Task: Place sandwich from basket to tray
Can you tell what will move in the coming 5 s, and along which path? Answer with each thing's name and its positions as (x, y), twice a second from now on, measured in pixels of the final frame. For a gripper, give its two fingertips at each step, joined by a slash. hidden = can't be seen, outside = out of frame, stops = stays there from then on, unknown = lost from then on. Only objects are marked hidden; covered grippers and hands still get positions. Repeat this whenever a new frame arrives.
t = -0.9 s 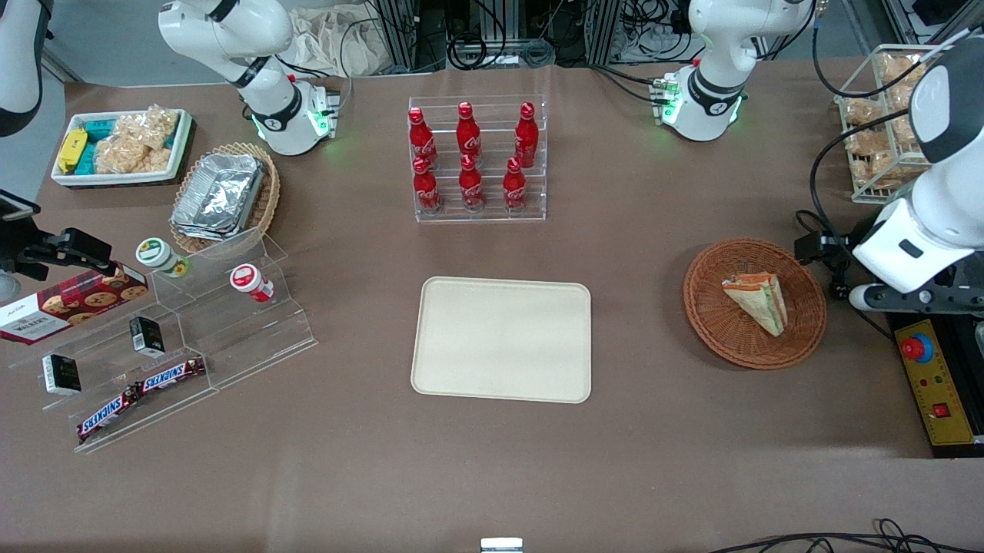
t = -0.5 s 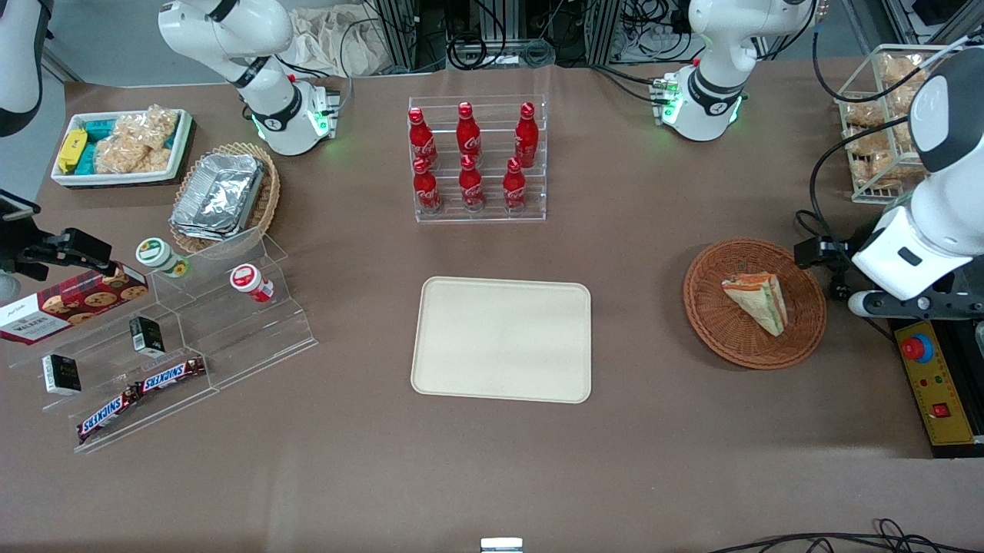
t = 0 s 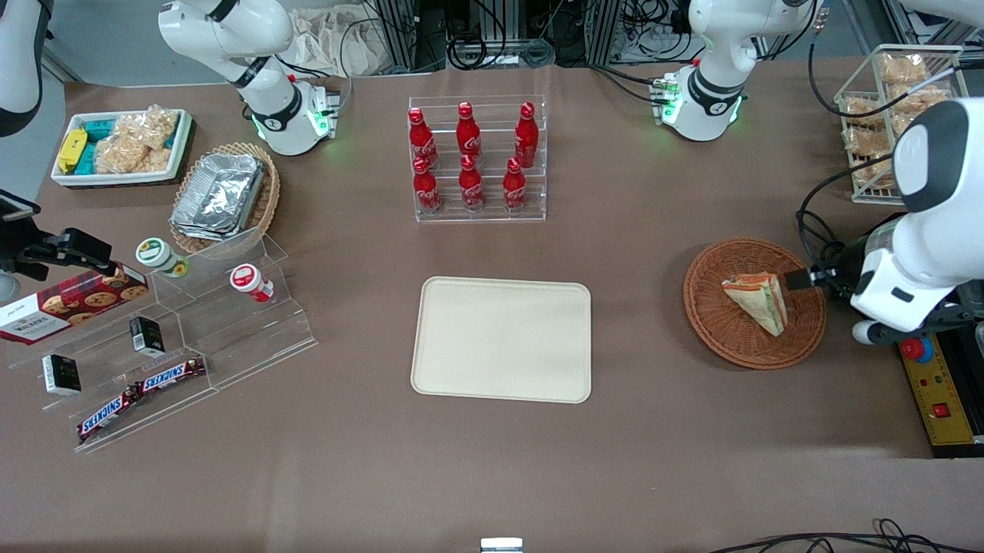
triangular sandwich: (758, 300) (758, 300) (758, 300) (758, 300) (758, 300) (758, 300) (763, 297) (775, 294) (739, 312) hidden hidden
gripper: (793, 289)/(847, 276) (769, 321)/(802, 294) (765, 311)/(792, 282) (768, 304)/(793, 275) (768, 307)/(791, 279) (759, 309)/(781, 283) (763, 306)/(773, 294) (777, 296)/(784, 291) (745, 310)/(753, 309) (604, 321)/(612, 320) (568, 339)/(575, 339)

